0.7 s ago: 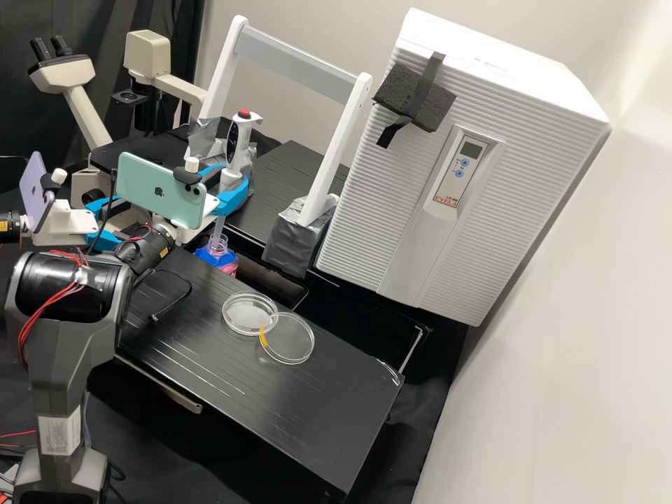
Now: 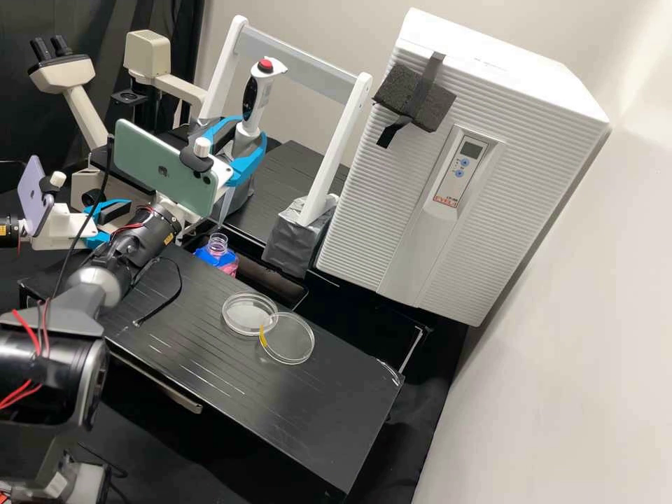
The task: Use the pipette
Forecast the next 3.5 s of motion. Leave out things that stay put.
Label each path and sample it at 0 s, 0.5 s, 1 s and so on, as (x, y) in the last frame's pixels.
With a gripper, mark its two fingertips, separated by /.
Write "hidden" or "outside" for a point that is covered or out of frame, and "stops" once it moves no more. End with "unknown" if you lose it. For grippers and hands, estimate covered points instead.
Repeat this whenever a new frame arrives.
white electronic pipette: (246, 133) (271, 166) (295, 198) (302, 209) (304, 215) (293, 201) (264, 148) (262, 102)
robot's left gripper: (139, 255)/(119, 209) (139, 259)/(120, 212) (142, 264)/(128, 214) (145, 266)/(133, 215) (145, 272)/(137, 221) (144, 273)/(137, 223) (148, 230)/(135, 182) (149, 157)/(135, 111)
robot's right gripper: (261, 139)/(235, 122) (276, 178)/(249, 162) (311, 212)/(286, 191) (316, 228)/(291, 208) (316, 227)/(291, 207) (308, 212)/(282, 192) (280, 127)/(251, 113) (277, 98)/(250, 88)

